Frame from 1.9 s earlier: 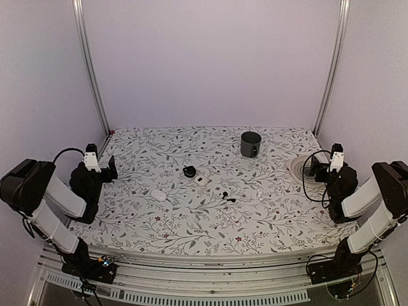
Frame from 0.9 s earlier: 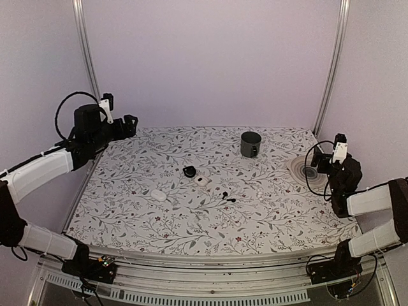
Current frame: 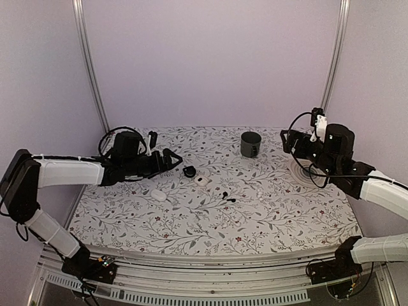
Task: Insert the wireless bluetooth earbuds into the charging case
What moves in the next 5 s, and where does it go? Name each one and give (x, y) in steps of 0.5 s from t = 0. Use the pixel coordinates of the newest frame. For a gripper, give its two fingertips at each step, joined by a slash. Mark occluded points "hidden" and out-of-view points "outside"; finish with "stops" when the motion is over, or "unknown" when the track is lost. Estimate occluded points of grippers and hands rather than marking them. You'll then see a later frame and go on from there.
black charging case: (189, 171) (189, 171) (189, 171) (190, 171) (191, 171) (193, 171) (196, 167) (196, 144) (201, 158) (192, 160) (184, 161)
robot's left gripper: (166, 167)/(182, 160) (177, 179)/(192, 168) (180, 170)/(189, 166) (180, 176)/(189, 173) (186, 174)/(194, 172) (190, 174)/(195, 172) (193, 172)/(195, 172) (192, 147)/(194, 148) (198, 160)/(200, 163) (188, 160)/(190, 163) (179, 166)/(181, 170)
robot's right gripper: (282, 132)/(303, 137) (231, 164)/(252, 162) (218, 169)/(237, 166) (219, 171)/(238, 168) (219, 172)/(238, 170) (219, 172)/(238, 170) (220, 170)/(239, 168) (221, 153)/(239, 151) (217, 155)/(232, 155) (229, 168)/(245, 168) (237, 198)/(250, 199)

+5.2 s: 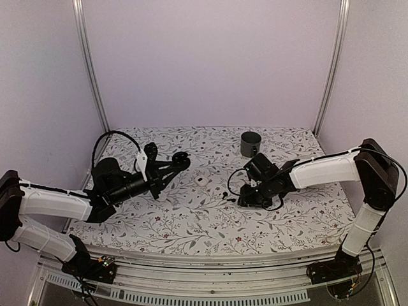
black earbud: (231, 200) (231, 200) (234, 203) (238, 205) (239, 205) hidden hidden (241, 205) (241, 205) (241, 205) hidden
robot's right gripper: (238, 203)/(251, 204) (231, 193)/(240, 194) (232, 199)/(241, 200) (241, 205)/(249, 205) (236, 203)/(247, 203) (235, 207)/(246, 206) (246, 206)/(257, 206) (242, 200)/(253, 200) (235, 203)/(243, 200) stops

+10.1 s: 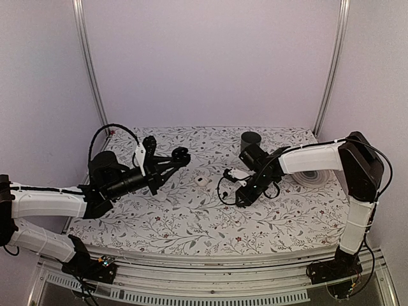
black charging case: (181, 157) (181, 156) (181, 155) (181, 155) (182, 156) (183, 160) (188, 164) (198, 167) (204, 168) (205, 167) (205, 164)
black earbud: (241, 205) hidden hidden hidden hidden hidden (233, 172) (217, 158) (205, 156) stops
robot's left gripper: (177, 161)/(180, 164) (177, 161)/(180, 164) (177, 161)/(180, 164) (178, 159)/(180, 162) (178, 160)/(180, 163) (177, 160)/(179, 163) (184, 169)/(186, 172) (195, 170)/(196, 173) (202, 171)/(202, 174) (202, 170)/(202, 173) (201, 168)/(201, 171)
robot's right gripper: (237, 204)/(242, 200) (236, 207)/(241, 203) (236, 206)/(240, 202) (237, 206)/(241, 202) (239, 205)/(241, 203) (240, 200)/(242, 198) (236, 170)/(238, 169) (213, 154)/(216, 152) (202, 159)/(204, 156) stops

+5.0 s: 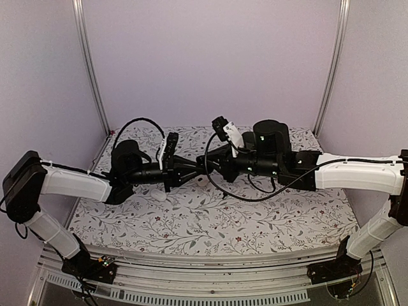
black charging case: (205, 164) (203, 163) (202, 163) (201, 162) (200, 161) (199, 159) (198, 158) (197, 158) (198, 159) stops
robot's left gripper: (201, 168)/(201, 171) (199, 166)/(200, 169) (198, 166)/(198, 169) (196, 165)/(197, 168) (195, 163)/(196, 166) (194, 161)/(196, 164) (194, 160)/(195, 163) (193, 159)/(194, 162) (194, 164)/(195, 167) stops
robot's right gripper: (203, 159)/(205, 157) (204, 157)/(206, 154) (202, 158)/(205, 156) (200, 158)/(203, 155) (199, 157)/(202, 154) (198, 159)/(202, 155) (198, 161)/(205, 155) (205, 159)/(213, 154) (209, 156)/(217, 153) (206, 161)/(214, 157) (203, 151)/(210, 150)

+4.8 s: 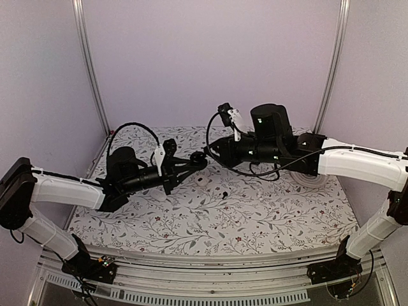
robot's right gripper: (204, 151)/(212, 148) (206, 155)/(212, 155) (208, 156)/(217, 156) (207, 153)/(215, 153) (207, 157)/(216, 157) (207, 160)/(217, 159) (209, 159)/(219, 157) (212, 156)/(221, 154) (205, 153)/(214, 152) (203, 156)/(218, 155) (199, 159)/(218, 157)

